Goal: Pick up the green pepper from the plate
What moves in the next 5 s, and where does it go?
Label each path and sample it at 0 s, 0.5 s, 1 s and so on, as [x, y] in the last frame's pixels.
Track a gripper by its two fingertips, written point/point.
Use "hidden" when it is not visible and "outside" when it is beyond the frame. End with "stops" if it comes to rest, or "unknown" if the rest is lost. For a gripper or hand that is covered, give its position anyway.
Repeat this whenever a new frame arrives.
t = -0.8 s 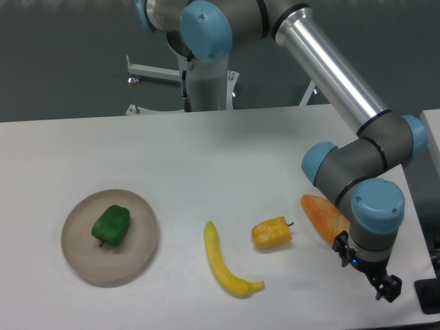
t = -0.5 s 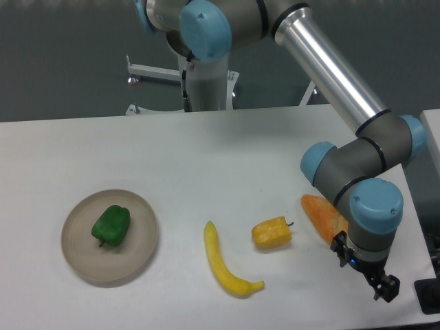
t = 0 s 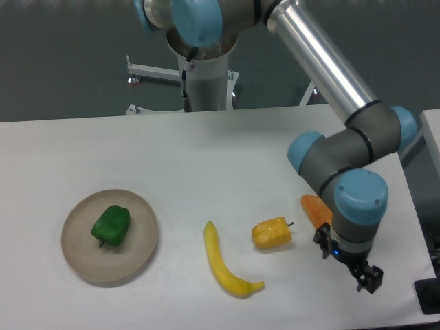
gripper: [360, 288]/[327, 257] [311, 255]/[279, 227] [222, 241]/[185, 217] [149, 226]/[113, 207] [135, 225]/[100, 206] [136, 226]/[102, 208] [135, 231]/[101, 215] [133, 230]/[100, 214] [131, 230]/[97, 215] stops

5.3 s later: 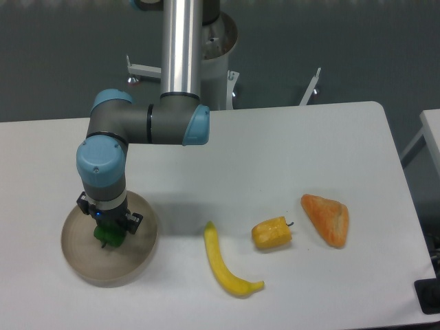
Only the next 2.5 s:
green pepper: [111, 227] [111, 226] [111, 226] [168, 222] [232, 217] [262, 215]
gripper: [123, 230]/[103, 222] [120, 229]/[104, 222] [120, 228]/[105, 222] [155, 223]/[141, 214] [242, 220]/[229, 210] [279, 218]/[265, 208]

